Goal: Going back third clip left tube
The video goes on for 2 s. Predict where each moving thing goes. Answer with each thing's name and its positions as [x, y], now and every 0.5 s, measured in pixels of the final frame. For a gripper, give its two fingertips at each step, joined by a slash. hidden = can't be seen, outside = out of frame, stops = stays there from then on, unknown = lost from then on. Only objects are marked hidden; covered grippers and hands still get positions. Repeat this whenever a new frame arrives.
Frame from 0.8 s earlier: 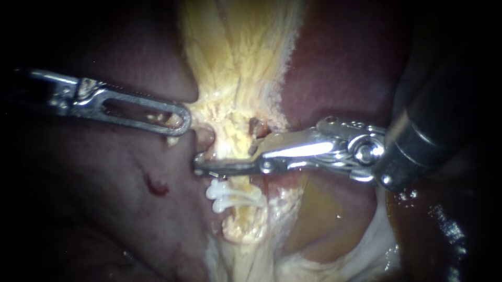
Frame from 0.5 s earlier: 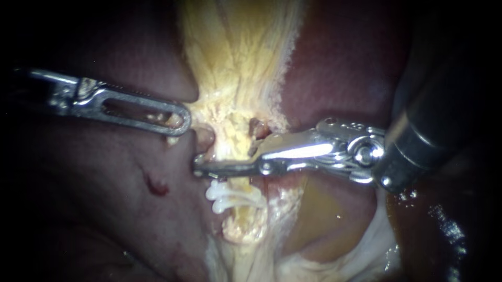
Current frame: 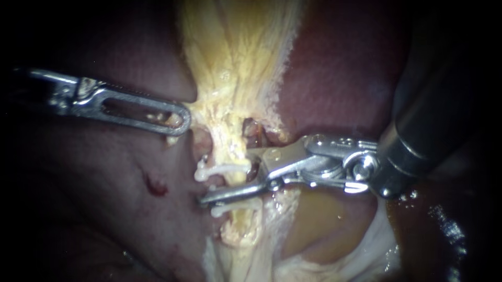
white surgical clip: [223, 170] [218, 167] [225, 167] [233, 167] [237, 168]
pale yellow duct: [235, 174] [231, 175] [236, 174] [242, 174] [246, 174]
left gripper: [190, 122]/[183, 125] [189, 122]/[182, 125] [207, 127]/[200, 130] [224, 132]/[218, 135] [235, 136]/[228, 138]
right gripper: [198, 203]/[206, 157] [231, 190]/[242, 150] [261, 187]/[266, 142] [292, 184]/[291, 135] [310, 182]/[306, 131]

